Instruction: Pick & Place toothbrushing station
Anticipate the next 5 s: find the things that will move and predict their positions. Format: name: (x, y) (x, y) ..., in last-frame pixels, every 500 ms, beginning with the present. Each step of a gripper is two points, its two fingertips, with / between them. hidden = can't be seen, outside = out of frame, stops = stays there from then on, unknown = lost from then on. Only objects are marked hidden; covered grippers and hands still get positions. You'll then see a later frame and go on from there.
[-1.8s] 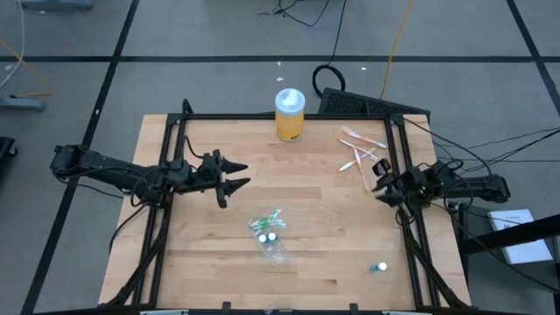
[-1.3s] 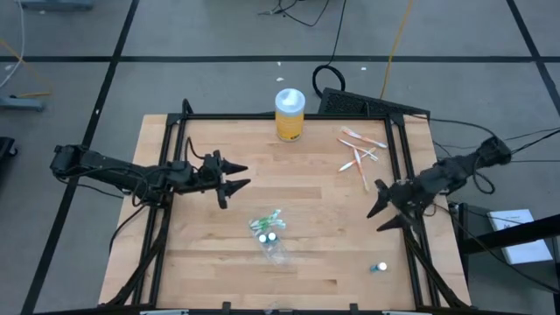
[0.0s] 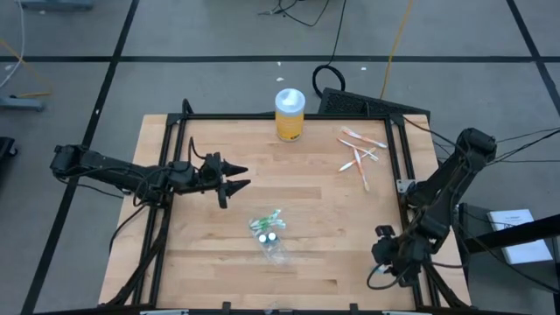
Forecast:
teal bottle with white cap: (378, 268) (378, 268) (377, 269) (369, 265) (343, 251) (317, 225) (301, 203) (298, 196) stops
robot's left gripper: (249, 169)/(251, 180) (249, 169)/(251, 180) (249, 169)/(251, 180) (249, 169)/(251, 180) (249, 169)/(252, 181) (275, 184)/(276, 199) (290, 186)/(291, 202) (296, 184)/(298, 200) (301, 185)/(302, 200) (301, 193)/(302, 198) (304, 192)/(304, 198)
robot's right gripper: (385, 274)/(380, 261) (383, 274)/(379, 262) (382, 271)/(380, 265) (378, 267)/(375, 261) (347, 256)/(345, 250) (324, 225)/(323, 219) (309, 205)/(309, 198) (307, 198)/(307, 191) stops

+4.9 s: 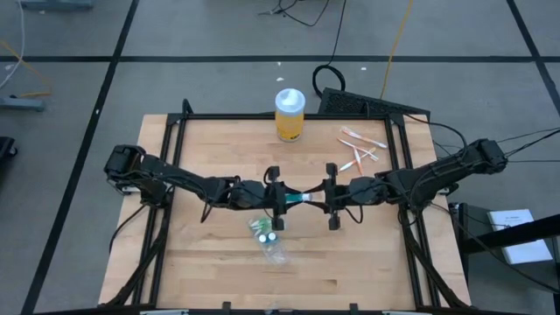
teal bottle with white cap: (297, 198) (301, 197) (308, 193) (315, 185) (314, 186) (312, 188) stops
robot's left gripper: (303, 191)/(304, 199) (305, 190)/(306, 196) (314, 193)/(313, 199) (322, 184)/(322, 189) (322, 184)/(322, 190) (314, 176)/(316, 192) (311, 172)/(314, 189) (312, 177)/(313, 194) (315, 175)/(316, 192) (315, 183)/(316, 191) (317, 183)/(317, 194)
robot's right gripper: (305, 200)/(305, 192) (311, 190)/(313, 180) (310, 190)/(313, 178) (306, 194)/(307, 181) (307, 191)/(307, 183) (305, 193)/(306, 188) stops

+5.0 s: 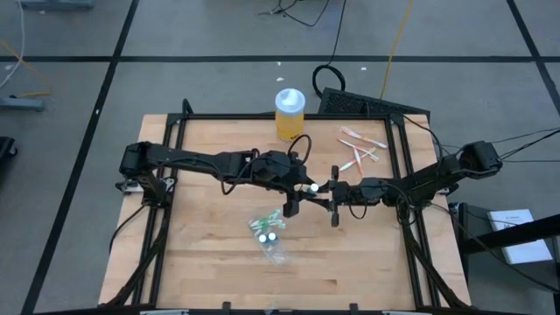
teal bottle with white cap: (311, 191) (311, 191) (290, 207) (264, 227) (257, 228) (260, 230) (261, 233) (262, 234) stops
robot's left gripper: (317, 183)/(317, 194) (318, 184)/(318, 190) (302, 181)/(302, 188) (272, 220)/(273, 227) (259, 222)/(261, 229) (264, 225)/(265, 231) (265, 228)/(267, 234) (267, 229)/(268, 235) (269, 230)/(271, 236) (268, 228)/(272, 240) (268, 225)/(270, 239)

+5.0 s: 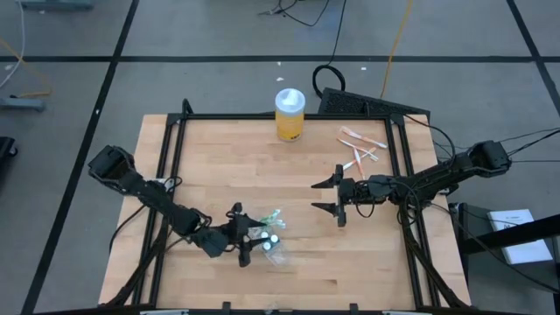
robot's left gripper: (268, 225)/(270, 239) (253, 209)/(253, 225) (222, 177)/(222, 194) (230, 172)/(230, 187) (225, 166)/(225, 179) (213, 164)/(213, 176) (217, 168)/(217, 179) stops

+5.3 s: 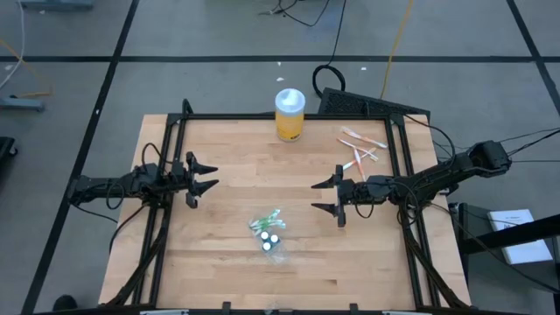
orange and white toothbrush: (361, 170) (361, 170) (361, 170) (357, 170) (354, 171) (351, 171) (351, 172) (352, 173) (353, 174) (356, 182) (363, 200)
orange and white toothbrush: (358, 149) (358, 149) (358, 149) (356, 150) (354, 152) (353, 154) (354, 155) (352, 154) (347, 154) (345, 157) (344, 158)
robot's right gripper: (311, 202)/(311, 186) (317, 181)/(323, 168) (353, 171)/(364, 165) (352, 168)/(363, 163) (341, 159)/(352, 155) (325, 186)/(329, 180) (348, 183)/(357, 180) (363, 166)/(376, 163) (342, 170)/(351, 165) (341, 185)/(348, 179) (358, 196)/(367, 191)

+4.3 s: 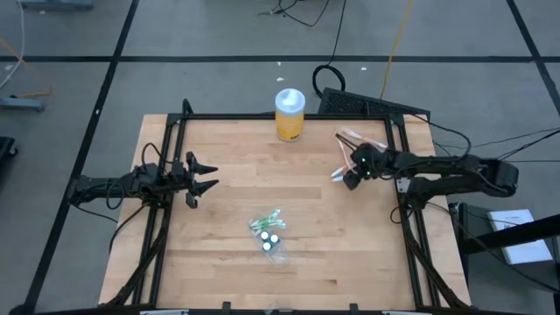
orange and white toothbrush: (353, 175) (360, 193) (364, 204) (362, 205) (365, 196) (367, 185) (362, 175) (360, 172) (361, 166) stops
robot's right gripper: (342, 174)/(351, 167) (351, 200)/(359, 194) (368, 190)/(381, 187) (354, 209)/(367, 207) (362, 201)/(375, 200) (361, 175)/(374, 174) (373, 169)/(386, 170) (364, 163)/(376, 165) (364, 152)/(375, 154) stops

